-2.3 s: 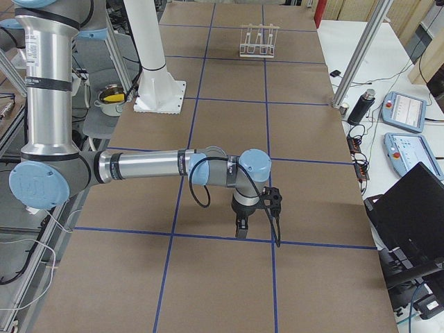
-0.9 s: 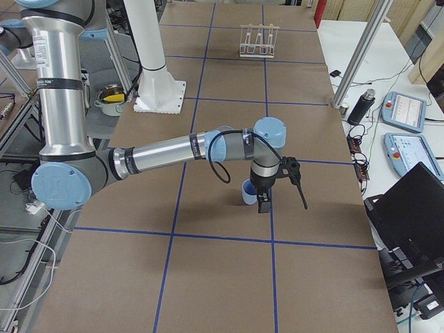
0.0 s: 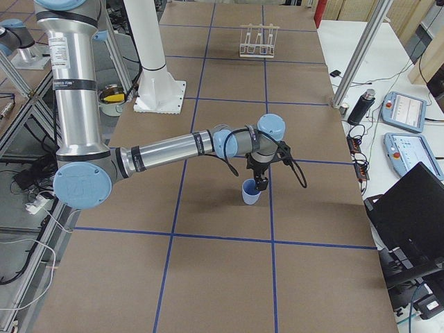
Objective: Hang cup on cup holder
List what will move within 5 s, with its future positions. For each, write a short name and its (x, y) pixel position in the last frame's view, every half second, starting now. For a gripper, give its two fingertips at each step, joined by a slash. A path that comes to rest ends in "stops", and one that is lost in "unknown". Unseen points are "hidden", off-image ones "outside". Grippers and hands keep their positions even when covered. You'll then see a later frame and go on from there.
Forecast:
light blue cup: (250, 192) (250, 192) (250, 192) (250, 192) (251, 188) (255, 169) (260, 136) (264, 95) (257, 74) (241, 56) (226, 38)
robot's left gripper: outside outside outside outside outside outside outside (270, 1)/(271, 3) (269, 5)/(271, 1) (262, 10)/outside (243, 18)/(249, 1)
robot's right gripper: (249, 169)/(257, 188) (247, 178)/(254, 197) (249, 185)/(255, 204) (250, 188)/(256, 207) (251, 192)/(254, 201) (256, 184)/(256, 185) (266, 140)/(267, 141) (266, 99)/(266, 100) (255, 74)/(255, 75) (240, 56)/(240, 57) (225, 45)/(226, 46)

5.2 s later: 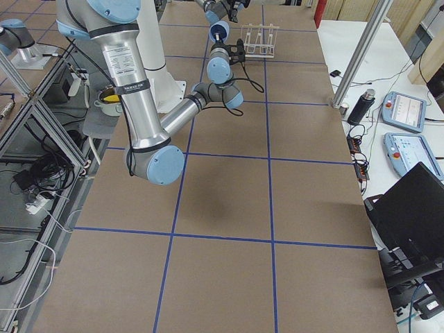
light blue cup: (219, 31) (217, 29) (214, 27) (212, 25) (211, 25) (211, 26) (211, 26) (210, 26) (218, 26) (234, 26) (249, 26)
robot's left gripper: (236, 21)/(243, 4) (224, 28)/(231, 11) (218, 29)/(226, 12) (213, 29)/(221, 11) (210, 27)/(217, 10) (209, 29)/(217, 11) (209, 28)/(214, 15) (208, 28)/(213, 15) (212, 27)/(217, 15) (233, 27)/(238, 17) (247, 23)/(250, 17)
robot's right gripper: (220, 41)/(220, 42) (213, 35)/(214, 36) (213, 34)/(213, 35) (213, 35)/(214, 36) (213, 36)/(214, 37) (213, 36)/(213, 37) (212, 35)/(213, 37) (211, 27)/(214, 45) (225, 42)/(228, 63) (258, 70)/(261, 93) (272, 113)/(282, 134)

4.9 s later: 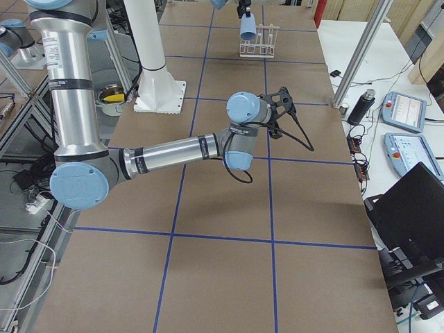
light blue cup: (248, 26) (254, 22) (261, 19) (263, 18) (263, 19) (267, 22) (271, 25) (271, 26) (271, 28) (271, 31) (271, 35)
robot's left gripper: (245, 24)/(248, 18) (255, 18)/(257, 14) (261, 12)/(262, 13) (262, 9)/(261, 14) (264, 10)/(262, 16) (269, 14)/(268, 21) (272, 16)/(271, 23) (273, 18)/(272, 25) (273, 21)/(272, 27) (274, 24)/(273, 30) (274, 25)/(273, 33)
robot's right gripper: (270, 107)/(279, 129) (278, 145)/(289, 165) (277, 176)/(287, 197) (271, 182)/(279, 203) (265, 177)/(270, 199) stops

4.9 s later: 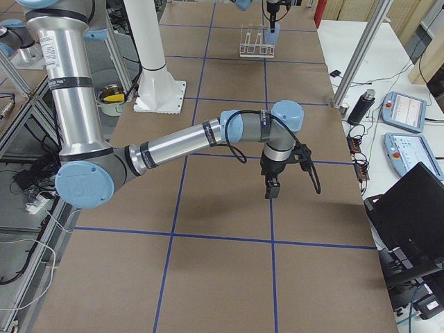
light blue cup: (271, 33) (269, 43) stops
robot's left gripper: (274, 25)/(273, 32) (274, 24)/(273, 32) (275, 14)/(273, 22) outside/(269, 7) outside outside outside/(252, 0) stops
robot's right gripper: (264, 175)/(268, 197) (262, 172)/(266, 194) (262, 169)/(266, 190) (260, 167)/(264, 189) (254, 176)/(257, 198) (245, 188)/(245, 211) (240, 194)/(240, 218) (236, 200)/(234, 224) (237, 211)/(235, 236) stops

